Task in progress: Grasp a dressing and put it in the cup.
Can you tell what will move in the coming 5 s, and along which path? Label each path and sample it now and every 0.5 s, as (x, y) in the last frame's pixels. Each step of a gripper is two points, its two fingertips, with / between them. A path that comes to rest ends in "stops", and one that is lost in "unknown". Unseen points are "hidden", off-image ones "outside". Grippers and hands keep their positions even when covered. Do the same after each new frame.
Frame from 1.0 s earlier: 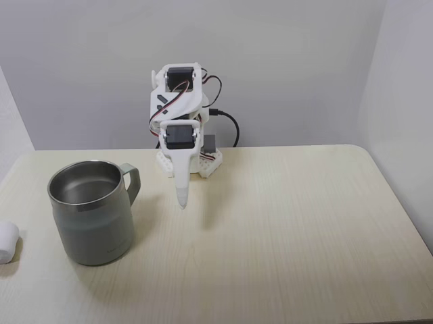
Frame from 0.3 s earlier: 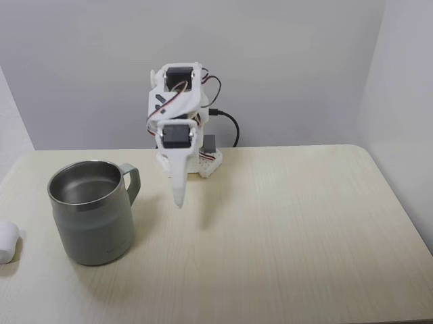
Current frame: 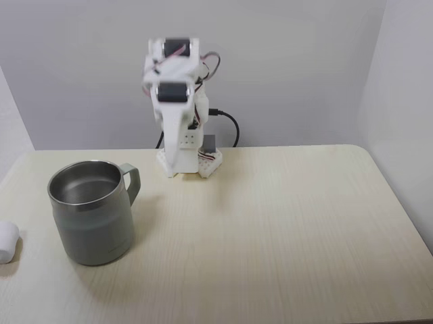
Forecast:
white gauze roll: (4, 242) (4, 242) (4, 242) (4, 242) (4, 242) (5, 242) (8, 241) (10, 235) (9, 217) (8, 175) (26, 158)
white robot gripper: (172, 165)/(170, 169) (112, 99)/(107, 94) (30, 117)/(0, 108) (9, 171)/(0, 165) (11, 208)/(0, 210) (22, 230)/(0, 239) (23, 237)/(0, 247) (19, 235)/(0, 243) (18, 217)/(0, 226) (17, 174)/(0, 183) (34, 156)/(17, 166)

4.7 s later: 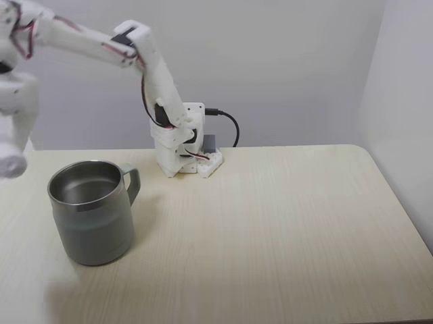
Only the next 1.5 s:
white gauze roll: (7, 159) (39, 158) (70, 157) (89, 156)
white robot gripper: (17, 157)/(0, 166) (45, 156)/(28, 166) (73, 155)/(56, 166) (90, 155)/(73, 166)

